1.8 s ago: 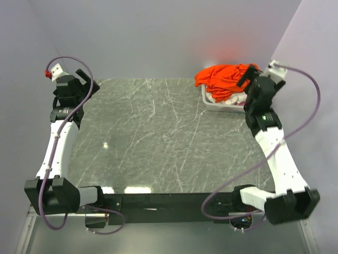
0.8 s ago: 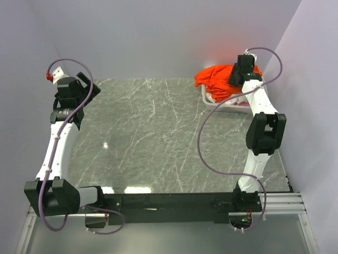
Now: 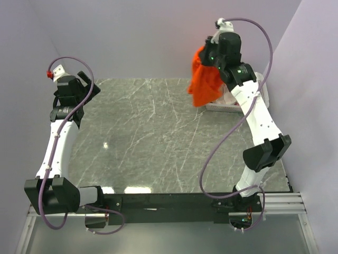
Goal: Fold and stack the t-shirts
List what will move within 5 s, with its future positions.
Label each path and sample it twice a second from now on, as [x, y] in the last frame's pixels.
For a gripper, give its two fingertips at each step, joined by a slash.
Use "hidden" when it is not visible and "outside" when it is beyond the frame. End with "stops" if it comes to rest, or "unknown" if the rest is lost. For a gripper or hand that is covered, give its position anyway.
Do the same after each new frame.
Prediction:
orange t-shirt: [207, 78] [182, 100] [160, 119] [160, 119] [160, 119] [160, 119] [160, 118] [157, 116] [155, 115] [155, 114] [161, 110]
robot's left gripper: [80, 97]/[95, 86] [77, 94]/[92, 82] [102, 105]/[117, 97] [108, 122]/[119, 114] [110, 120]/[118, 114] [114, 121]/[119, 117] [117, 113]/[117, 113] [114, 91]/[114, 91] [113, 90]/[113, 90] [102, 93]/[102, 93] [98, 102]/[98, 102]
robot's right gripper: [201, 53]/[201, 53] [179, 48]/[190, 47] [187, 116]/[201, 115] [186, 113]/[199, 112] [187, 113]/[199, 112] [186, 113]/[199, 112] [186, 114]/[198, 113] [184, 129]/[195, 128] [176, 134]/[185, 133] [186, 129]/[186, 129] [192, 90]/[192, 90]

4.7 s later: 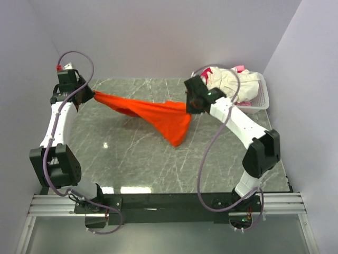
orange t-shirt: [156, 114] [161, 113] [161, 121] [161, 121] [161, 121] [161, 120] [163, 123] [164, 125] [164, 125] [164, 125] [162, 117]
robot's left gripper: [94, 94]/[94, 94] [98, 106]/[98, 106] [100, 114]/[100, 114] [100, 116]/[100, 116] [99, 116]/[99, 116] [99, 118]/[99, 118] [98, 117]/[98, 117] [99, 117]/[99, 117] [99, 118]/[99, 118] [99, 118]/[99, 118] [99, 103]/[99, 103]
robot's right gripper: [190, 112]/[190, 112] [182, 97]/[190, 97] [194, 135]/[203, 136] [194, 132]/[200, 133] [189, 135]/[193, 135] [191, 133]/[191, 133] [197, 135]/[203, 136] [195, 150]/[201, 151] [191, 155]/[197, 155] [193, 157]/[193, 157] [187, 127]/[187, 127]

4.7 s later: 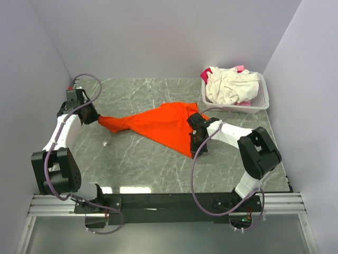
orange t-shirt: [164, 125] [161, 112] [155, 98] [145, 93] [145, 110] [136, 82] [135, 86] [141, 111] [148, 130] [149, 139] [149, 139]
robot's left gripper: [99, 118]/[99, 118] [97, 95]/[97, 95] [84, 60]/[84, 60] [40, 46]/[40, 46] [75, 43]/[75, 43] [76, 32]/[76, 32] [51, 49]/[51, 49] [34, 50]/[34, 50] [91, 68]/[94, 67] [107, 90]/[120, 83] [103, 122]/[115, 113]
robot's right gripper: [193, 157]/[193, 157] [191, 111]/[191, 111] [205, 70]/[205, 70] [232, 63]/[232, 63] [208, 54]/[208, 54] [204, 47]/[204, 47] [216, 62]/[216, 62] [239, 74]/[239, 74] [210, 84]/[210, 84] [195, 90]/[209, 91] [173, 115]/[185, 113]

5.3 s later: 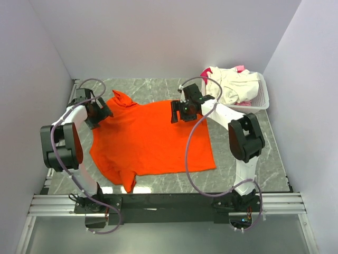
orange t-shirt: [149, 139] [148, 135] [148, 128] stops
robot's left gripper: [101, 126]/[113, 116] [102, 123]/[113, 115] [108, 104]/[118, 97] [108, 94]/[120, 87] [97, 131]/[108, 123] [97, 146]/[105, 138] [97, 152]/[103, 145] [99, 157]/[105, 149] [105, 154]/[105, 153] [103, 145]/[103, 145] [98, 153]/[101, 148]
robot's right gripper: [172, 122]/[184, 121] [172, 122]/[184, 122] [174, 110]/[186, 111] [168, 111]/[180, 110] [162, 137]/[174, 135] [171, 143]/[184, 142] [186, 145]/[200, 146] [196, 152]/[210, 154] [196, 157]/[210, 159] [198, 163]/[207, 164] [199, 164]/[207, 165]

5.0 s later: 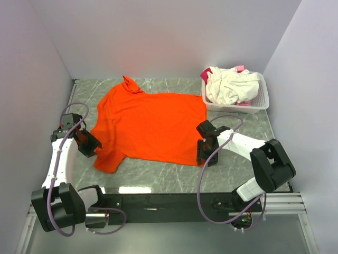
orange t-shirt: [147, 126] [147, 126] [147, 126] [148, 124] [151, 113] stops
robot's left gripper: [97, 153]/[101, 148] [95, 142]/[101, 135] [103, 138]/[107, 133] [106, 124]/[110, 119] [115, 103]/[119, 99] [112, 104]/[120, 98] [100, 132]/[107, 124] [100, 138]/[106, 132] [101, 132]/[101, 132] [92, 136]/[96, 132] [95, 142]/[99, 139]
robot's right gripper: [199, 164]/[207, 165] [199, 164]/[207, 165] [199, 164]/[206, 165] [199, 162]/[200, 162] [198, 147]/[198, 147] stops

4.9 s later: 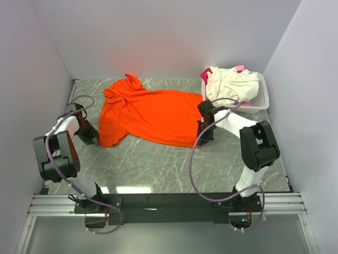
orange t-shirt: [151, 113] [150, 114] [150, 114] [149, 114] [149, 114] [149, 114] [150, 116] [149, 118] [148, 121] [147, 122] [148, 118]
robot's left gripper: [95, 143]/[99, 139] [101, 140]/[101, 140] [96, 144]/[97, 143] [96, 147]/[100, 144] [97, 149]/[100, 146] [98, 150]/[100, 147] [98, 145]/[98, 145] [90, 136]/[90, 136] [86, 147]/[86, 147] [87, 142]/[87, 142] [95, 121]/[95, 121]
robot's right gripper: [199, 145]/[199, 145] [199, 145]/[199, 145] [200, 146]/[200, 146] [200, 146]/[200, 146] [200, 146]/[200, 146] [200, 148]/[200, 148] [203, 151]/[203, 151] [200, 157]/[200, 157] [199, 161]/[199, 161] [201, 162]/[201, 162] [201, 149]/[201, 149]

